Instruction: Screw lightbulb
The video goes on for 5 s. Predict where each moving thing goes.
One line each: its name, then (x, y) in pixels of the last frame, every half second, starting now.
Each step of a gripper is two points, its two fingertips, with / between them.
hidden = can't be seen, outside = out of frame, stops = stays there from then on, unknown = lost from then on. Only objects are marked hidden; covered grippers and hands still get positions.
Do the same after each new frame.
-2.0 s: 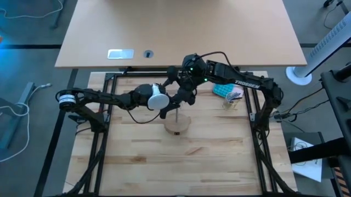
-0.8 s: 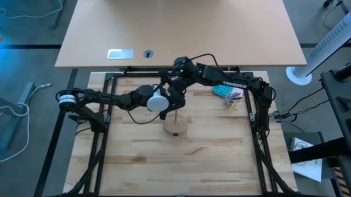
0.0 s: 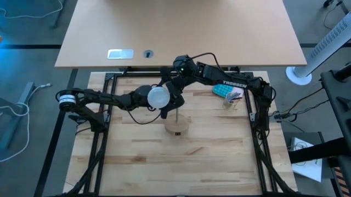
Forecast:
white light bulb: (159, 97) (159, 98) (159, 98) (157, 96) (158, 95) (157, 93) (156, 90) stops
lamp with round wooden base: (177, 119) (177, 117) (178, 116) (179, 113) (179, 112) (179, 110) (179, 107) stops
robot's left gripper: (179, 101)/(180, 104) (179, 97)/(180, 101) (179, 97)/(180, 100) (179, 95)/(181, 98) (180, 93)/(181, 97) (179, 92)/(181, 96) (178, 90)/(180, 93) stops
robot's right gripper: (158, 100)/(154, 92) (158, 100)/(154, 92) (157, 100)/(153, 91) (156, 99)/(152, 90) (156, 98)/(153, 89) (156, 96)/(153, 87) (156, 90)/(154, 82) (156, 93)/(153, 85) (156, 95)/(152, 85) (155, 93)/(152, 85) (155, 91)/(153, 83)

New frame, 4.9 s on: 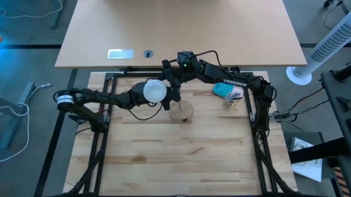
lamp with round wooden base: (180, 107) (180, 108) (180, 108) (180, 109) (180, 109) (179, 110) (178, 109) (176, 108) (173, 108) (171, 107) (170, 107)
robot's left gripper: (178, 89)/(180, 92) (179, 89)/(180, 93) (179, 89)/(181, 93) (179, 89)/(181, 93) (178, 92)/(180, 95) (178, 92)/(180, 95) (177, 92)/(179, 95) (173, 92)/(175, 96) (171, 93)/(174, 98) (169, 93)/(172, 99) (168, 93)/(172, 100)
robot's right gripper: (155, 91)/(153, 83) (156, 93)/(153, 84) (155, 93)/(152, 84) (156, 95)/(152, 86) (155, 95)/(153, 87) (155, 94)/(153, 89) (156, 92)/(154, 88) (159, 89)/(157, 85) (164, 85)/(163, 81) (164, 92)/(163, 90) (165, 93)/(164, 91)

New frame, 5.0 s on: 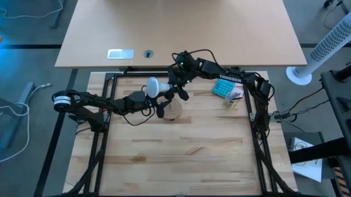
white light bulb: (157, 88) (157, 88) (158, 89) (157, 97) (156, 100) (155, 99) (153, 97) (152, 101) (151, 100) (157, 105) (184, 131)
robot's left gripper: (168, 93)/(172, 100) (166, 93)/(170, 99) (166, 93)/(169, 99) (166, 93)/(169, 99) (166, 94)/(170, 99) (165, 95)/(169, 100) (159, 94)/(163, 99) (161, 97)/(164, 103) stops
robot's right gripper: (165, 93)/(164, 91) (165, 95)/(164, 92) (165, 98)/(163, 94) (164, 99)/(161, 94) (163, 98)/(161, 94) (163, 99)/(162, 96) (164, 98)/(163, 96) (163, 98)/(163, 96) (164, 104)/(162, 101) (163, 103)/(161, 98) (163, 105)/(160, 98)

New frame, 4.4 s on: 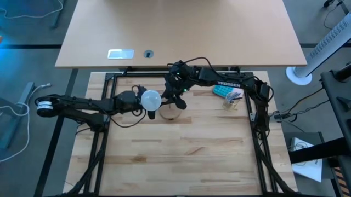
white light bulb: (151, 100) (178, 126) (205, 151) (227, 171) hidden hidden hidden hidden hidden (192, 131) (166, 102)
robot's left gripper: (161, 96)/(165, 102) (162, 97)/(165, 103) (162, 98)/(165, 104) (163, 103)/(165, 109) (162, 115)/(164, 122) (159, 139)/(160, 148) (167, 156)/(167, 166) (163, 169)/(163, 179) (162, 169)/(162, 179) (162, 165)/(162, 175) (152, 132)/(154, 140)
robot's right gripper: (164, 104)/(161, 98) (163, 105)/(160, 98) (173, 106)/(170, 99) (190, 99)/(189, 92) (207, 114)/(207, 105) (214, 148)/(218, 141) (218, 155)/(225, 153) (213, 146)/(223, 143) (213, 145)/(220, 144) (199, 143)/(203, 139) (166, 108)/(168, 103)

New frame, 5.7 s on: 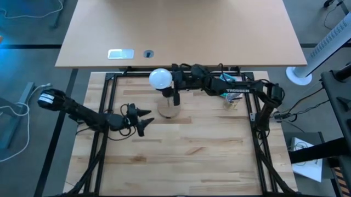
white light bulb: (161, 79) (163, 79) (164, 80) (166, 83) (167, 83) (167, 82) (168, 81) (168, 81) (168, 80) (168, 78) (166, 76)
robot's left gripper: (152, 112)/(155, 118) (157, 102)/(159, 109) (163, 97)/(163, 102) (169, 96)/(169, 101) (169, 94)/(169, 99) (169, 93)/(169, 98) (170, 94)/(170, 99) (172, 96)/(172, 101) (171, 96)/(171, 99) (171, 96)/(171, 97) (170, 92)/(170, 93)
robot's right gripper: (156, 88)/(156, 83) (159, 87)/(159, 82) (161, 89)/(160, 84) (163, 91)/(162, 86) (164, 92)/(163, 87) (164, 90)/(163, 85) (164, 90)/(163, 86) (164, 90)/(163, 86) (164, 90)/(163, 85) stops

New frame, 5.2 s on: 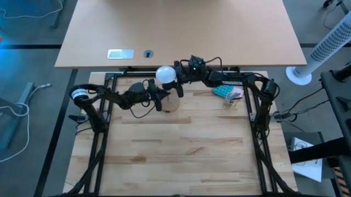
white light bulb: (166, 75) (164, 73) (165, 69) (167, 66) (167, 65) (168, 66) (168, 66) (168, 65) (168, 65) (169, 62) (169, 61)
lamp with round wooden base: (168, 99) (167, 96) (168, 93) (168, 90) (169, 90) (169, 90) (169, 90) (169, 90) (169, 90) (171, 88) (171, 87)
robot's left gripper: (170, 90)/(170, 91) (169, 88)/(169, 89) (167, 84)/(168, 85) (170, 81)/(171, 82) (167, 83)/(169, 87) (170, 77)/(172, 86) (171, 77)/(170, 85) (173, 78)/(170, 85) (173, 78)/(171, 82) (175, 75)/(175, 79) (172, 73)/(173, 77)
robot's right gripper: (162, 85)/(162, 81) (161, 82)/(162, 78) (161, 78)/(162, 74) (164, 72)/(167, 68) (164, 73)/(166, 69) (163, 75)/(165, 71) (163, 76)/(165, 72) (163, 77)/(165, 73) (163, 77)/(165, 72) (164, 74)/(166, 70) (164, 72)/(166, 69)

